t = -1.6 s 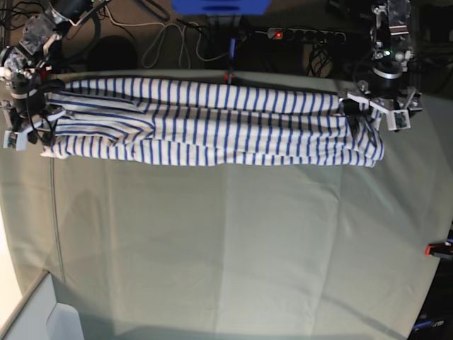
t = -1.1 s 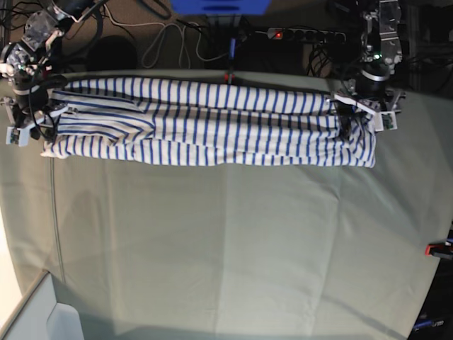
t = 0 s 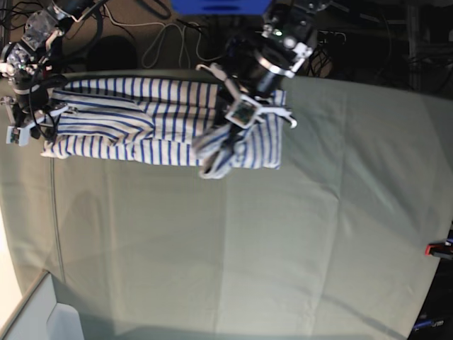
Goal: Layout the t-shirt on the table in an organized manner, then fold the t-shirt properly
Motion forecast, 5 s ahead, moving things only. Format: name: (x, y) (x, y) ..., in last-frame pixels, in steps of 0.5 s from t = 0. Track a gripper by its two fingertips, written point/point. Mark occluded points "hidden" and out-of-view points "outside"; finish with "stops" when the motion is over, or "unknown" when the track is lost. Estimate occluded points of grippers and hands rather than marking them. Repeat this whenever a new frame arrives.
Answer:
blue and white striped t-shirt: (171, 124) (164, 124) (156, 125) stops
robot's left gripper: (220, 135)/(214, 131) (184, 127)/(179, 122) (156, 134)/(151, 128) (164, 145)/(143, 121) (185, 152)/(175, 142) (160, 139)/(153, 130) (124, 136)/(118, 125) (207, 182)/(198, 175) (233, 172)/(223, 166) (234, 174)/(224, 168) (254, 190)/(243, 184)
robot's right gripper: (53, 137)/(40, 134) (52, 137)/(39, 134) (52, 137)/(39, 134) (52, 137)/(39, 134) (52, 139)/(39, 136) (51, 145)/(38, 142) (46, 156)/(30, 152) (54, 147)/(26, 141) (78, 132)/(52, 127) (79, 129)/(56, 124) (68, 133)/(64, 133)

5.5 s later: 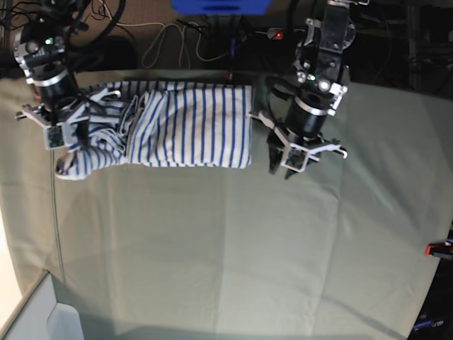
blue and white striped t-shirt: (161, 127) (191, 127) (200, 128) (202, 129) (203, 127) (205, 127) (207, 127) (209, 127) (209, 127) (207, 126) (202, 127)
robot's left gripper: (287, 174)/(275, 170) (344, 157)/(333, 155) (354, 136)/(342, 134) (357, 139)/(346, 137) (357, 139)/(346, 137) (358, 139)/(347, 137) (358, 139)/(347, 137) (385, 136)/(374, 136) (386, 137)/(375, 138) (361, 141)/(346, 140) (346, 134)/(320, 137)
robot's right gripper: (86, 142)/(80, 143) (156, 137)/(151, 139) (219, 140)/(214, 144) (228, 147)/(222, 152) (250, 135)/(235, 149) (222, 152)/(201, 167) (215, 126)/(210, 129) (259, 111)/(255, 115) (213, 142)/(208, 146) (186, 143)/(181, 145) (182, 144)/(177, 146)

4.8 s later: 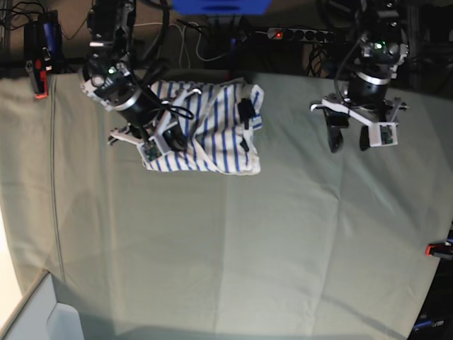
blue and white striped t-shirt: (202, 127) (202, 127) (202, 127) (202, 127) (200, 126) (202, 126) (203, 126) (222, 157) (195, 174) (185, 172) (180, 183)
robot's left gripper: (360, 146)/(335, 147) (339, 130)/(306, 133) (293, 114)/(260, 120) (284, 129)/(251, 135) (259, 119)/(225, 122) (254, 125)/(232, 127) (242, 128)/(238, 128) (262, 171)/(258, 171) (218, 210)/(214, 207) (188, 192)/(187, 187) (173, 215)/(172, 209)
robot's right gripper: (182, 144)/(177, 146) (175, 150)/(170, 153) (174, 153)/(162, 159) (174, 147)/(162, 153) (174, 143)/(163, 149) (175, 140)/(164, 146) (175, 140)/(164, 146) (174, 142)/(163, 148) (159, 141)/(147, 146) (151, 140)/(139, 145) (152, 140)/(141, 145)

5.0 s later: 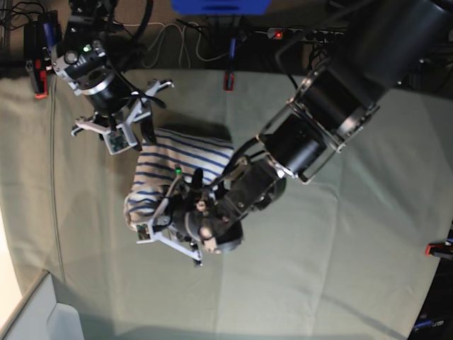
robot's left gripper: (173, 215)/(172, 209) (177, 241)/(171, 215) (321, 322)/(298, 310) (445, 190)/(422, 187) (435, 169)/(412, 165) (435, 171)/(412, 167) (436, 171)/(413, 167) (424, 169)/(401, 165) (422, 164)/(400, 160) stops
robot's right gripper: (152, 140)/(141, 145) (152, 142)/(141, 147) (197, 139)/(193, 141) (195, 166)/(191, 168) (185, 195)/(181, 197) (185, 221)/(182, 223) (171, 249)/(167, 250) (161, 170)/(157, 171) (156, 160)/(152, 161) (165, 165)/(162, 166) (164, 166)/(160, 168)

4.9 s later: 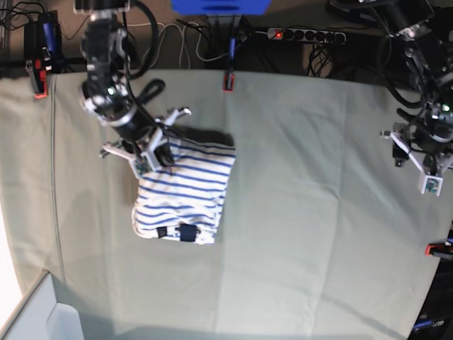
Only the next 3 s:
robot's left gripper: (422, 165)/(399, 161) (417, 163)/(394, 159) (417, 163)/(394, 160) (406, 159)/(383, 156) (360, 103)/(360, 103) (340, 48)/(340, 48) (299, 22)/(299, 22)
robot's right gripper: (167, 159)/(164, 161) (203, 170)/(199, 172) (197, 174)/(194, 177) (158, 186)/(155, 188) (129, 157)/(128, 157) (134, 67)/(133, 68) (147, 23)/(146, 24)

